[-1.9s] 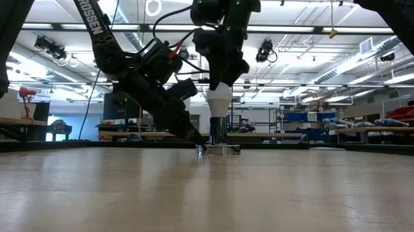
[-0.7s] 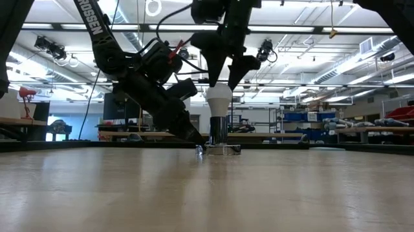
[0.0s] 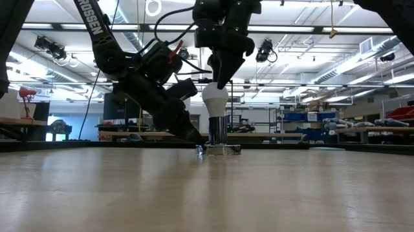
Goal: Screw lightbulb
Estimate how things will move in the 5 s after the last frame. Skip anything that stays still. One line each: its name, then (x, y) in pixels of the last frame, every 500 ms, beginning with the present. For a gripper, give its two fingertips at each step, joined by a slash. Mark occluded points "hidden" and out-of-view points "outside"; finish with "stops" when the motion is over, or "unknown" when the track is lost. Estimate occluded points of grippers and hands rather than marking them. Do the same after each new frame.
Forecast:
robot's right gripper: (219, 91)/(214, 93) (218, 83)/(217, 86) (207, 78)/(224, 87) (211, 90)/(223, 96) (218, 90)/(211, 93) (205, 70)/(212, 77) (207, 83)/(223, 89) (209, 89)/(218, 93) (215, 87)/(208, 88) (204, 69)/(217, 77) (208, 88)/(221, 93)

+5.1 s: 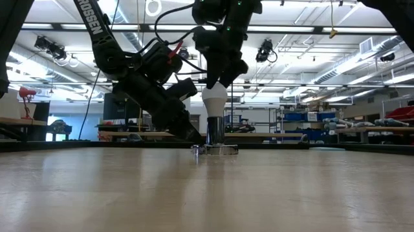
robot's left gripper: (203, 144)/(203, 144) (203, 145)/(203, 145) (203, 144)/(203, 144) (199, 141)/(199, 141) (198, 134)/(198, 134) (196, 138)/(196, 138) (199, 142)/(199, 142) stops
robot's right gripper: (209, 89)/(219, 94) (214, 88)/(210, 89) (209, 68)/(207, 71) (214, 67)/(212, 70) (211, 64)/(212, 68) (209, 72)/(217, 78) (206, 83)/(217, 89) (213, 89)/(209, 90) (203, 73)/(206, 76) (203, 86)/(217, 91) (213, 87)/(207, 88)

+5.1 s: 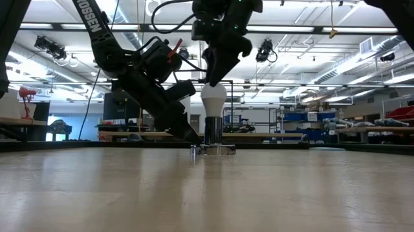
robot's right gripper: (212, 87)/(206, 88) (202, 64)/(212, 70) (220, 65)/(227, 69) (239, 92)/(241, 91) (230, 99)/(230, 99) (232, 97)/(236, 103) (228, 93)/(237, 103) (226, 89)/(235, 100) (224, 78)/(231, 90) (227, 80)/(230, 87) (229, 84)/(229, 85)

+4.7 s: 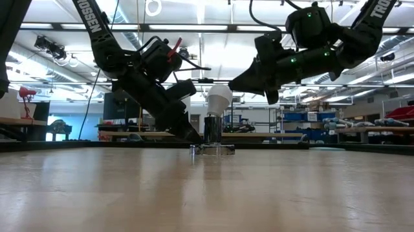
white light bulb: (218, 102) (217, 102) (217, 102) (217, 102) (216, 102) (216, 100) (217, 95) (228, 91) (245, 105) (253, 139) (245, 139)
robot's left gripper: (202, 140)/(202, 140) (200, 136)/(200, 136) (187, 131)/(187, 131) (196, 104)/(196, 104) (208, 97)/(208, 97) (210, 94)/(210, 94) (217, 82)/(217, 82) (225, 75)/(225, 75) (241, 86)/(241, 86) (244, 105)/(244, 105) (241, 107)/(241, 107)
robot's right gripper: (229, 84)/(230, 86) (229, 86)/(229, 86) (229, 87)/(229, 87) (229, 101)/(229, 101) (227, 96)/(227, 96) (226, 97)/(227, 97) (225, 94)/(226, 94) (243, 103)/(243, 103) (263, 116)/(263, 116) (256, 120)/(257, 120) (246, 123)/(246, 123)

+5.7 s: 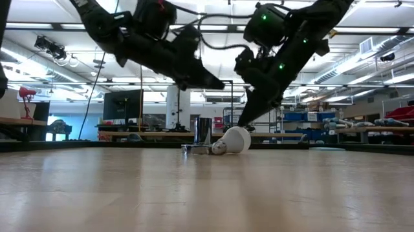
robot's left gripper: (224, 86)/(224, 86) (205, 68)/(205, 68) (183, 65)/(183, 65) (169, 62)/(169, 62) (155, 60)/(155, 60) (144, 64)/(144, 64) (136, 62)/(136, 62) (130, 62)/(130, 62) (122, 66)/(122, 66) (112, 68)/(112, 68) (112, 73)/(112, 73)
robot's right gripper: (239, 127)/(239, 127) (233, 106)/(233, 106) (244, 87)/(244, 87) (281, 65)/(281, 65) (299, 58)/(299, 58) (305, 61)/(305, 62) (309, 58)/(309, 58) (314, 65)/(314, 65) (323, 64)/(323, 64) (324, 56)/(324, 56) (329, 56)/(328, 56)

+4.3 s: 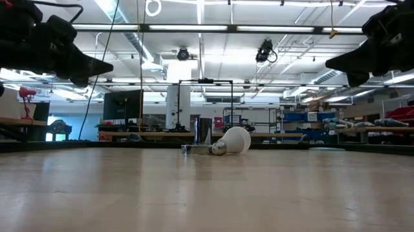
robot's right gripper: (326, 64)/(326, 64) (324, 62)/(323, 62) (326, 53)/(326, 53) (321, 61)/(320, 62) (319, 66)/(318, 66) stops

